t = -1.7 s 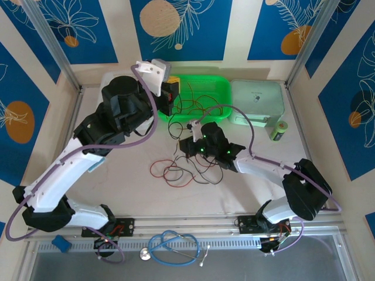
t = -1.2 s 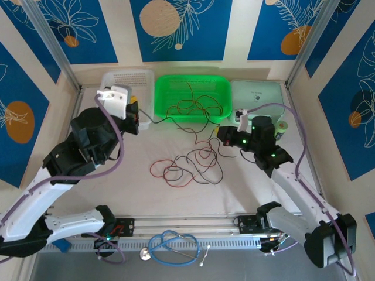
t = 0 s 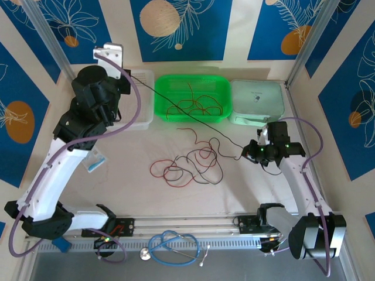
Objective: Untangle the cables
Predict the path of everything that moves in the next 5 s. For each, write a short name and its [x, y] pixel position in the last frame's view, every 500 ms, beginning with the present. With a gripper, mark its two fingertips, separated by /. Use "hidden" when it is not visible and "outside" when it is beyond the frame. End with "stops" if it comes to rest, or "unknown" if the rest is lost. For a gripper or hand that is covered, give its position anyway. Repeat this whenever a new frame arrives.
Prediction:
black cable: [186, 115] [158, 113] [130, 112] [145, 90] [135, 82] [120, 90] [129, 105] [130, 111] stops
robot's left gripper: [113, 59]/[114, 59] [121, 30]/[121, 30] [129, 25]/[129, 25] [121, 3]/[121, 3] outside [103, 3]/[104, 3] [121, 74]/[122, 74] [130, 93]/[130, 93] [125, 97]/[139, 94] [120, 84]/[136, 77] [117, 100]/[132, 91]
robot's right gripper: [244, 155]/[244, 155] [235, 145]/[244, 150] [224, 141]/[229, 144] [223, 144]/[228, 147] [224, 151]/[230, 155] [221, 153]/[228, 158] [212, 157]/[220, 162] [213, 161]/[221, 166] [213, 162]/[222, 167] [214, 164]/[224, 169] [218, 164]/[229, 169]

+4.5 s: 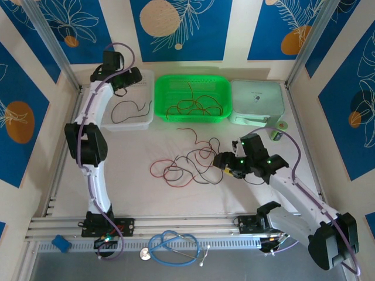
black cable: [209, 160] [209, 160] [209, 160] [209, 160] [208, 161] [207, 160] [203, 152] [194, 140] [185, 128] [181, 120] [177, 119]
red cable: [200, 146] [200, 146] [200, 146] [200, 146] [200, 147] [199, 148] [198, 147] [192, 148] [186, 149] stops
robot's left gripper: [121, 84]/[137, 77] [117, 99]/[132, 90] [121, 132]/[137, 125] [122, 132]/[139, 127] [126, 132]/[143, 128] [130, 132]/[147, 129] [130, 133]/[148, 133] [145, 135]/[161, 139] [179, 134]/[193, 146] [161, 133]/[179, 143] [149, 134]/[167, 149]
robot's right gripper: [214, 164]/[224, 169] [218, 164]/[229, 169] [228, 157]/[239, 164] [227, 153]/[232, 163] [228, 155]/[232, 163] [230, 157]/[230, 157] [232, 125]/[232, 125] [213, 96]/[214, 96] [198, 86]/[198, 86] [194, 79]/[194, 79] [186, 79]/[186, 79]

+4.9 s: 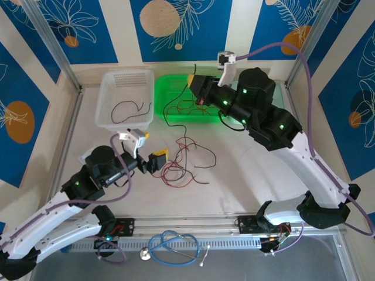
black cable: [179, 118] [169, 124] [168, 124] [161, 116] [134, 84] [129, 78] [132, 100] [134, 107] [137, 108] [139, 110] [139, 110]
robot's left gripper: [150, 135]/[168, 149] [160, 113]/[179, 130] [166, 120]/[167, 121] [158, 109]/[158, 109] [124, 66]/[125, 66] [117, 55]/[118, 55] [130, 90]/[131, 90] [129, 103]/[140, 103] [127, 105]/[141, 104] [133, 102]/[143, 102] [140, 112]/[149, 112]
robot's right gripper: [191, 77]/[191, 77] [174, 90]/[174, 90] [175, 92]/[175, 92] [175, 92]/[188, 89] [193, 96]/[211, 97] [185, 109]/[203, 110] [180, 120]/[198, 123] [177, 127]/[195, 131] [181, 148]/[199, 153] [186, 149]/[203, 153] [191, 150]/[209, 155]

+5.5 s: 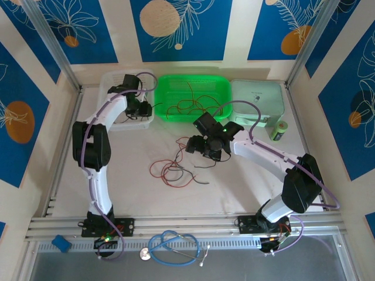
robot's left gripper: [142, 115]/[148, 115] [143, 114]/[143, 114] [117, 105]/[120, 104] [117, 104]/[130, 100] [110, 88]/[123, 85] [113, 97]/[127, 94] [128, 129]/[142, 127] [124, 130]/[139, 127] stops
robot's right gripper: [192, 150]/[209, 155] [193, 151]/[210, 156] [192, 152]/[209, 157] [189, 150]/[206, 155] [187, 153]/[204, 157] [186, 158]/[202, 162] [182, 156]/[195, 157] [177, 136]/[187, 136] [177, 141]/[183, 138] [179, 145]/[183, 143] [178, 141]/[183, 140]

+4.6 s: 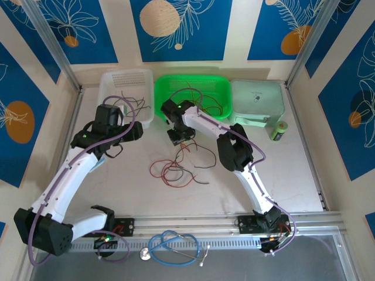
black cable: [198, 155] [198, 155] [198, 155] [198, 155] [189, 141] [187, 134] [184, 135] [196, 152] stops
red cable: [183, 150] [183, 150] [183, 150] [183, 148] [182, 132] [182, 121] [183, 122] [188, 119] [193, 118] [208, 83] [202, 69]
robot's left gripper: [124, 131]/[138, 128] [124, 131]/[138, 128] [124, 131]/[138, 128] [124, 131]/[139, 128] [141, 128]/[152, 129] [167, 131]/[177, 138] [174, 130]/[178, 133] [167, 131]/[167, 132] [161, 133]/[166, 135] [151, 131]/[165, 137] [152, 137]/[166, 141]
robot's right gripper: [179, 144]/[183, 142] [178, 141]/[182, 140] [178, 142]/[182, 141] [180, 141]/[180, 141] [182, 114]/[183, 114] [184, 103]/[184, 103] [185, 107]/[185, 107] [202, 102]/[202, 102] [214, 97]/[214, 97] [215, 48]/[215, 48] [217, 32]/[217, 32]

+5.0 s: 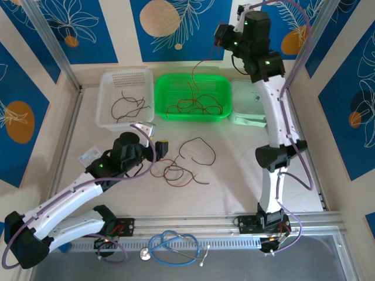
black cable: [199, 151] [199, 151] [199, 151] [199, 151] [199, 151] [199, 151] [199, 150] [200, 148] [201, 145] [200, 136] [198, 130]
red cable: [202, 67] [205, 98] [205, 102] stops
robot's left gripper: [152, 136]/[166, 141] [150, 139]/[164, 144] [152, 138]/[165, 143] [158, 139]/[171, 143] [176, 148]/[188, 155] [193, 159]/[199, 174] [197, 160]/[192, 174] [200, 153]/[196, 163] [201, 156]/[201, 156] [202, 134]/[202, 134] [197, 129]/[197, 129]
robot's right gripper: [219, 30]/[219, 30] [204, 79]/[204, 79] [194, 102]/[194, 102] [189, 97]/[194, 99] [196, 89]/[201, 91] [223, 105]/[234, 108] [235, 118]/[248, 120] [237, 123]/[250, 125] [237, 124]/[250, 126] [239, 128]/[251, 133] [229, 135]/[238, 141]

